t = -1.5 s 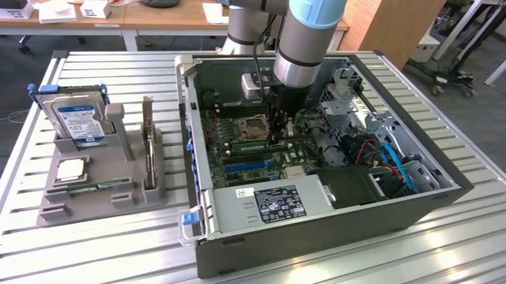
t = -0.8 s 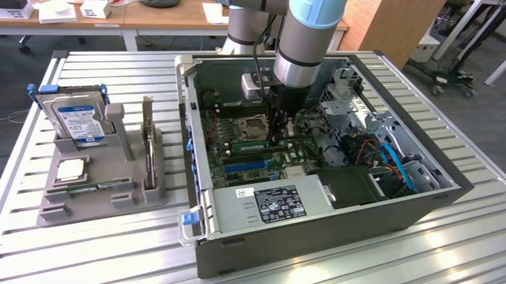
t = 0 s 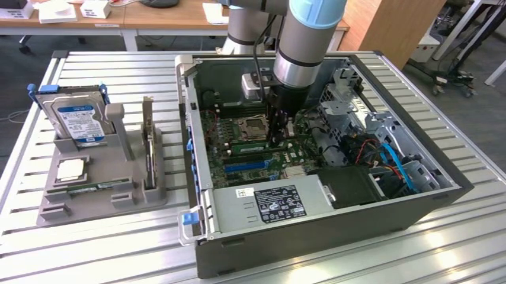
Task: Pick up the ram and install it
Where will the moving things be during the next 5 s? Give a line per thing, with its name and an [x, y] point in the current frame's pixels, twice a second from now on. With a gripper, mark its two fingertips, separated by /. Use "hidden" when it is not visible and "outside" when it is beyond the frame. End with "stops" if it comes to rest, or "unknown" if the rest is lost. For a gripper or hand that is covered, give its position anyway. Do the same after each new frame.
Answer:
gripper: [271, 139]/[273, 145] [271, 139]/[273, 144] [272, 136]/[274, 141] [273, 133]/[275, 138] [273, 130]/[275, 136] [274, 128]/[276, 134] stops

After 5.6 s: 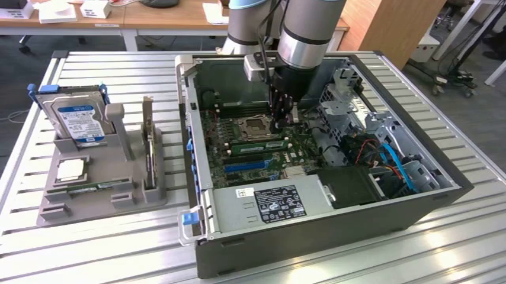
gripper: [275, 131]/[275, 131] [275, 131]/[275, 131] [277, 130]/[277, 130] [279, 130]/[279, 130] [282, 130]/[283, 130] [286, 130]/[286, 130] stops

